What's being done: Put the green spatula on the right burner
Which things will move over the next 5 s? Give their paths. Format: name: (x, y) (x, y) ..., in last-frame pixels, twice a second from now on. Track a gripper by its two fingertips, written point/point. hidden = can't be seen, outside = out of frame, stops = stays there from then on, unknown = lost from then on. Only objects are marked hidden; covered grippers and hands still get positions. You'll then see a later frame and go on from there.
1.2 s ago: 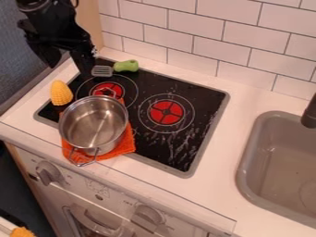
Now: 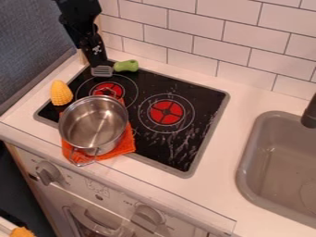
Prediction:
green-handled spatula: (116, 68) (116, 68) (116, 68) (116, 68) (116, 69) (116, 71) (118, 63) (125, 59) (153, 77) (170, 95) (177, 109)
black robot gripper: (98, 67)/(100, 53) (112, 65)/(114, 52) (126, 64)/(128, 50) (126, 75)/(127, 61) (126, 76)/(127, 64) (127, 76)/(127, 66) (128, 69)/(128, 58) (134, 66)/(135, 54) (160, 86)/(163, 74) (178, 106)/(180, 94) (184, 118)/(186, 105)

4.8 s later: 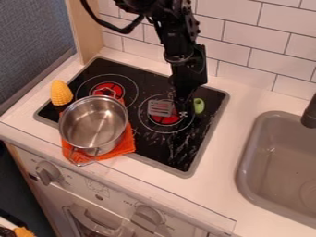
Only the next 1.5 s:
black robot gripper: (184, 118)/(186, 105) (184, 118)/(187, 105) (183, 115)/(187, 98) (180, 93)/(186, 76)

